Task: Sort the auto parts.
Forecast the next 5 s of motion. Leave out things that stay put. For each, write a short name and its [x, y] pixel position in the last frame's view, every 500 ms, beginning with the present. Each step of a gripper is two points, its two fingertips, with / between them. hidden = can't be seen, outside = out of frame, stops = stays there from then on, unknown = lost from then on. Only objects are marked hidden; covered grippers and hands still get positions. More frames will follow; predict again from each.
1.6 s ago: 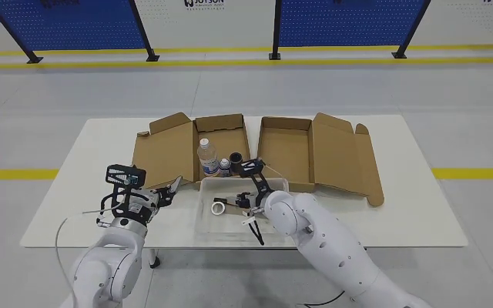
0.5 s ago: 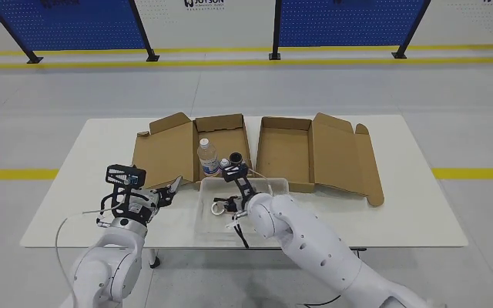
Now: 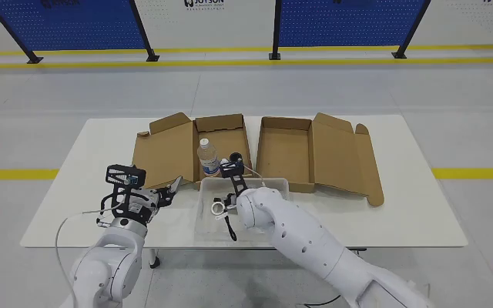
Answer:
white tape roll: [218, 208] [218, 208] [218, 208] [218, 208] [218, 208] [218, 204] [219, 198] [235, 193] [244, 190] [261, 173] [291, 146]
robot's right gripper: [224, 199]/[256, 193] [225, 202]/[246, 197] [221, 205]/[238, 200] [222, 206]/[238, 201] [228, 205]/[234, 203] [230, 200]/[232, 200] [227, 195]/[228, 194] [245, 192]/[247, 192] [248, 191]/[249, 192] [250, 184]/[250, 184] [299, 147]/[301, 148]

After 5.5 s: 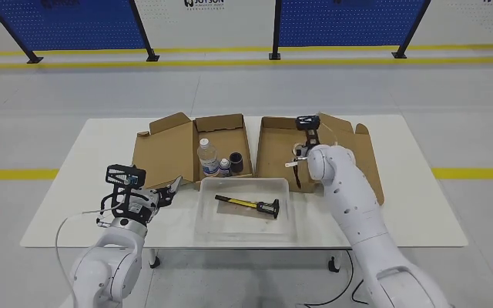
white tape roll: [299, 149] [297, 159] [301, 166] hidden hidden hidden hidden hidden hidden hidden hidden
robot's right gripper: [307, 149]/[309, 149] [305, 159]/[307, 159] [298, 160]/[310, 160] [284, 150]/[298, 147] [261, 188]/[277, 170] [253, 202]/[272, 169] [253, 201]/[271, 168] [249, 207]/[265, 171] [257, 219]/[269, 185] [265, 216]/[271, 192] [264, 215]/[269, 195]

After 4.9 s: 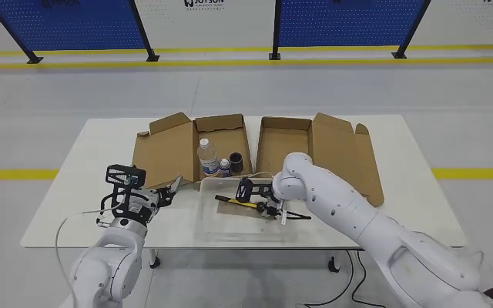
black and yellow caliper: [248, 205] [248, 205] [246, 206] [243, 207] [241, 208] [239, 209] [237, 204] [232, 193] [242, 186] [250, 176] [275, 136]
robot's right gripper: [264, 215]/[271, 194] [263, 213]/[267, 196] [258, 218]/[263, 202] [255, 216]/[260, 200] [256, 218]/[260, 203] [256, 217]/[259, 209] [255, 209]/[258, 202] [250, 201]/[253, 193] [257, 200]/[260, 193] [262, 193]/[265, 187] [280, 151]/[287, 147]

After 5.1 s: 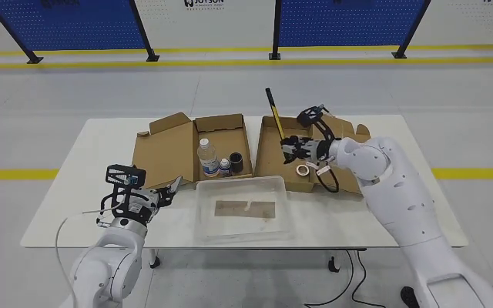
black and yellow caliper: [280, 128] [285, 131] [289, 135] [288, 148] [286, 156] stops
robot's right gripper: [285, 147]/[292, 144] [295, 147]/[302, 147] [294, 151]/[300, 152] [284, 150]/[299, 151] [278, 139]/[306, 138] [284, 128]/[311, 124] [293, 148]/[323, 136] [313, 175]/[347, 164] [335, 182]/[375, 177] [336, 187]/[374, 179] [336, 187]/[374, 179]

